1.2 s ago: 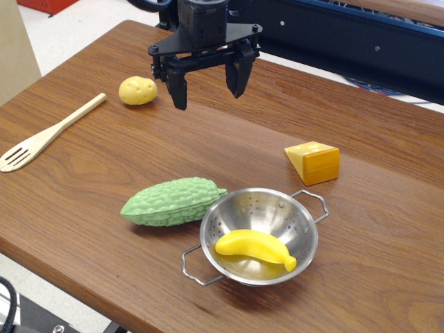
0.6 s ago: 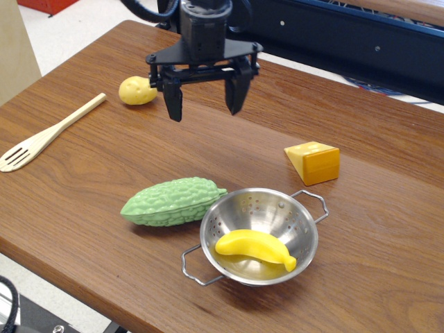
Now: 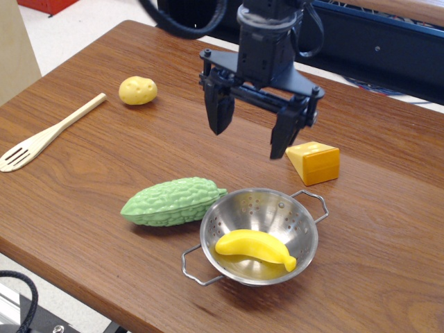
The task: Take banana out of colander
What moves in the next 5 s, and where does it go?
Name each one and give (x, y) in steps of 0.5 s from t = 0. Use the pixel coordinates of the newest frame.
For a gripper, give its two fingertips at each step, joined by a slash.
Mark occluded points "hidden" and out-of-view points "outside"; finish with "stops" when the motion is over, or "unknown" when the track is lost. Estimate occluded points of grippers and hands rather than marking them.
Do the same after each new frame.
yellow toy banana: (255, 248) (255, 248) (255, 248) (255, 248) (255, 248) (258, 230) (264, 201) (243, 143) (227, 123) (234, 131) (234, 134)
black robot gripper: (218, 134)/(275, 159) (252, 175)/(282, 215) (276, 194)/(265, 241) (274, 219)/(253, 264) (267, 243)/(253, 277) (266, 230)/(261, 253) (269, 198)/(269, 216) (238, 141)/(247, 155) (218, 121)/(231, 133) (223, 129)/(238, 141) (217, 125)/(240, 148)

